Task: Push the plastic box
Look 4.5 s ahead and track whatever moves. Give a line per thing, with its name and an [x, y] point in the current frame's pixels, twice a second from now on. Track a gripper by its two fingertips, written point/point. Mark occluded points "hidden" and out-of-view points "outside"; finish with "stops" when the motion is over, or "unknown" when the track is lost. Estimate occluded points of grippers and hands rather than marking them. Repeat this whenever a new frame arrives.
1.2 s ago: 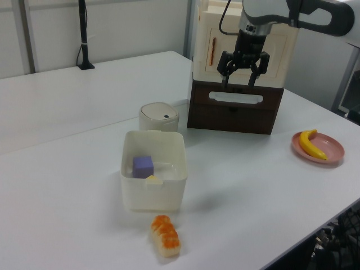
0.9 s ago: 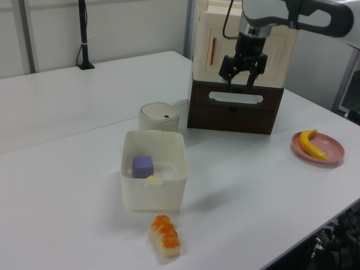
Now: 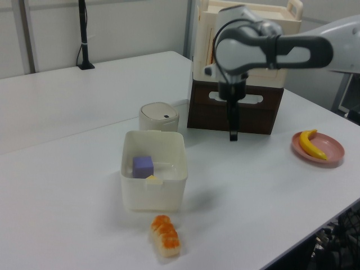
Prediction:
white plastic box: [154, 170] [154, 170] [154, 170] [152, 170] [145, 170] [129, 170] [125, 169] stops
purple cube: [143, 168] [143, 168] [143, 168] [142, 167] [138, 167] [125, 166] [121, 165] stops
yellow block: [152, 185] [152, 185] [152, 185] [151, 185] [144, 184] [129, 184] [125, 183] stops
gripper: [233, 127]/[234, 140] [217, 155]/[221, 170] [208, 158]/[209, 174] [198, 157]/[197, 175] [185, 154]/[183, 172] [170, 152]/[166, 171] [166, 145]/[162, 164] [169, 136]/[164, 155] [208, 110]/[201, 126] [241, 98]/[218, 105]

